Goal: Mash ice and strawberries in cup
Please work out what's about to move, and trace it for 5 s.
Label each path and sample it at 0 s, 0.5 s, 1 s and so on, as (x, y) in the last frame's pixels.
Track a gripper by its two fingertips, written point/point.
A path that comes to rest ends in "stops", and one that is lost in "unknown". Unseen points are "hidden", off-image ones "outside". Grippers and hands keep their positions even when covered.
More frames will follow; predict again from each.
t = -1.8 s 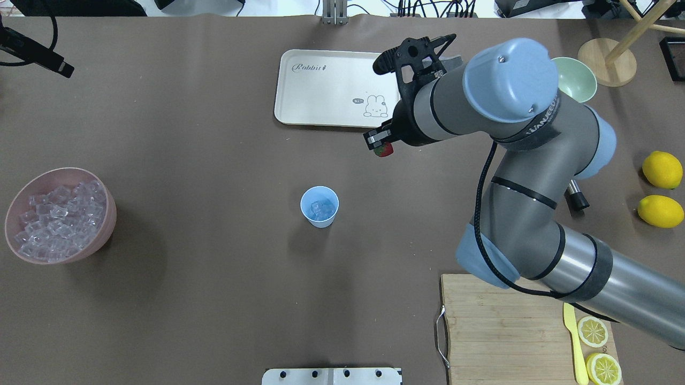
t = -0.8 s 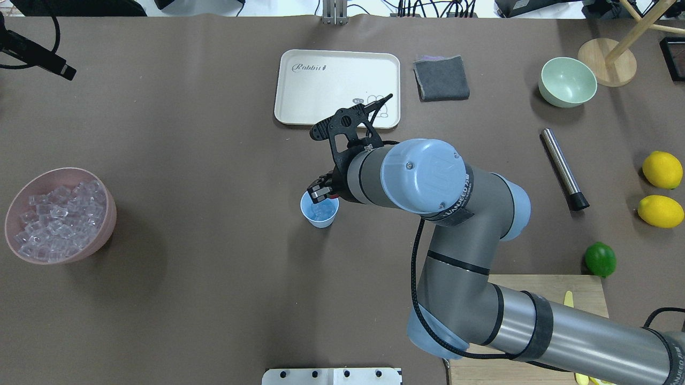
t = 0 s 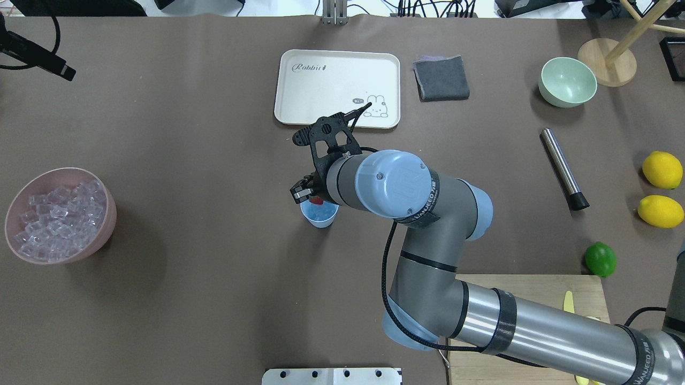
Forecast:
red strawberry: (316, 198) (318, 214) stops
robot's left gripper: (33, 57)/(71, 74) (31, 55)/(69, 72) (32, 54)/(70, 71) (9, 35)/(49, 51) outside outside outside outside stops
robot's right gripper: (308, 181)/(310, 180) (311, 181)/(314, 179) (329, 162)/(354, 149) (405, 129)/(431, 120) (482, 121)/(517, 114) (545, 126)/(584, 124) (563, 135)/(603, 135) (567, 127)/(605, 129) (560, 126)/(597, 127) (552, 131)/(588, 130) (545, 135)/(581, 132)

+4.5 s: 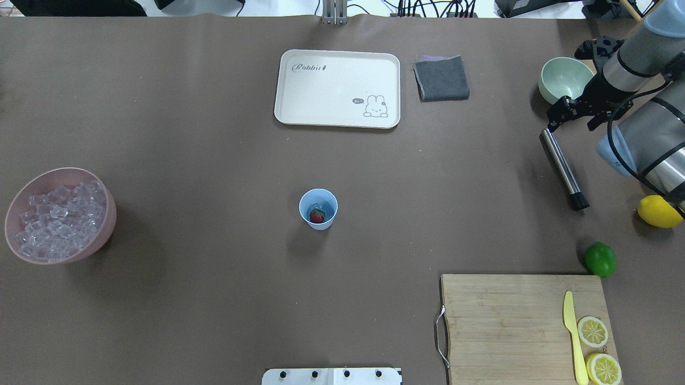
steel muddler with black tip: (564, 169) (564, 169) (564, 169) (564, 169) (564, 168) (570, 158) (576, 138) (574, 111) (551, 79) (503, 58) (445, 64)
robot's right gripper: (552, 131)/(589, 129) (545, 134)/(581, 132) (541, 143)/(575, 140) (539, 151)/(567, 147) (546, 151)/(562, 148) (552, 146)/(562, 144) (564, 115)/(575, 113) (557, 75)/(569, 73) (538, 40)/(550, 37) (501, 22)/(514, 18) (437, 36)/(449, 33)

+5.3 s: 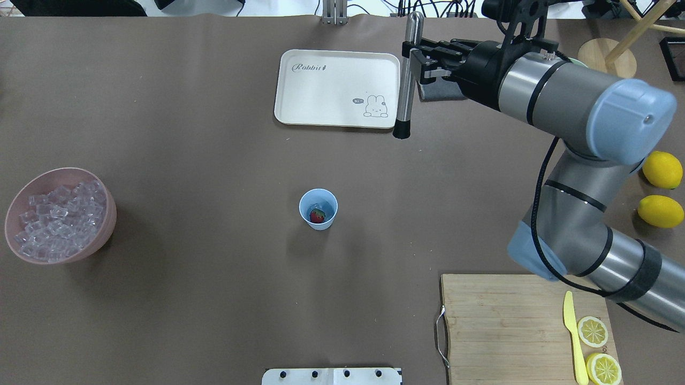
steel muddler with black tip: (408, 76) (383, 101) (359, 126) (339, 148) (335, 158) (332, 167) (327, 175) (320, 177) (318, 180) stops
robot's right gripper: (406, 47)/(419, 44) (363, 79)/(376, 75) (343, 111)/(356, 107) (338, 133)/(352, 128) (339, 145)/(353, 140) (331, 153)/(345, 148) (321, 158)/(336, 152) (315, 160)/(329, 154) (311, 163)/(325, 158) (309, 169)/(322, 164) (306, 165)/(320, 160)

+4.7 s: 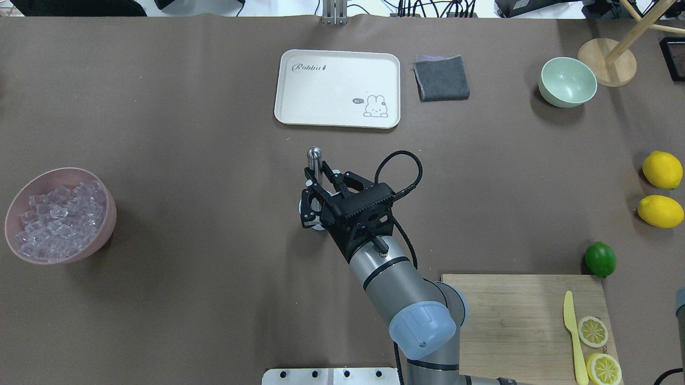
steel muddler with black tip: (316, 184) (315, 181) (315, 178) (315, 178) (315, 183) (315, 182) (324, 152) (363, 120) (414, 94) (485, 94) (532, 100)
robot's left gripper: outside outside outside outside outside outside outside outside outside outside outside/(16, 41)
robot's right gripper: (308, 169)/(321, 164) (306, 161)/(320, 155) (306, 157)/(320, 151) (307, 162)/(321, 156) (308, 169)/(321, 163) (307, 167)/(320, 161) (313, 136)/(327, 129) (347, 97)/(360, 91) (413, 67)/(424, 64) (484, 66)/(494, 65) (532, 73)/(541, 73)

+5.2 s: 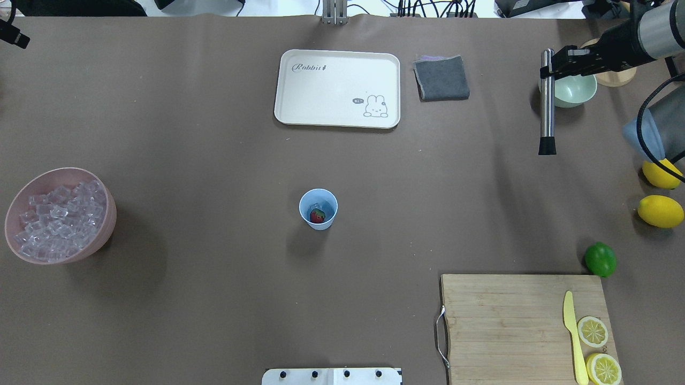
steel muddler with black tip: (547, 103) (563, 123) (561, 152) (557, 167) (551, 174) (547, 180) stops
robot's left gripper: outside/(24, 42) (2, 22)/(43, 44) (8, 14)/(50, 38) (5, 4)/(49, 30) (4, 4)/(49, 30) (5, 5)/(49, 32) (9, 11)/(53, 37) (9, 17)/(52, 42) outside/(18, 30) outside outside
robot's right gripper: (543, 75)/(552, 77) (560, 102)/(569, 103) (552, 129)/(561, 129) (547, 144)/(557, 145) (542, 152)/(551, 153) (540, 148)/(566, 149) (563, 121)/(594, 126) (593, 93)/(625, 102) (622, 75)/(657, 85) (644, 77)/outside (653, 88)/outside

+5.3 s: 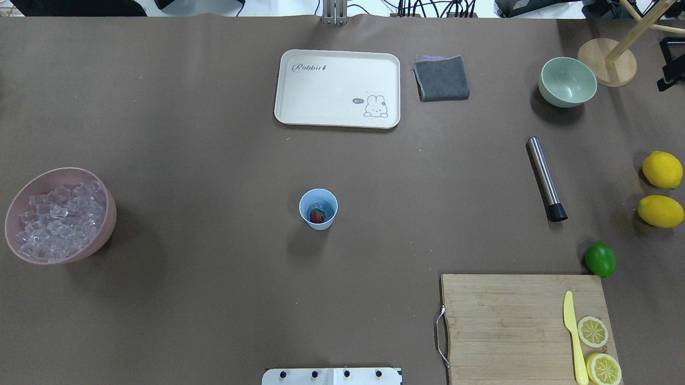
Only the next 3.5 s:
robot's right gripper: (669, 88)/outside (672, 86)/outside (671, 99)/outside stops

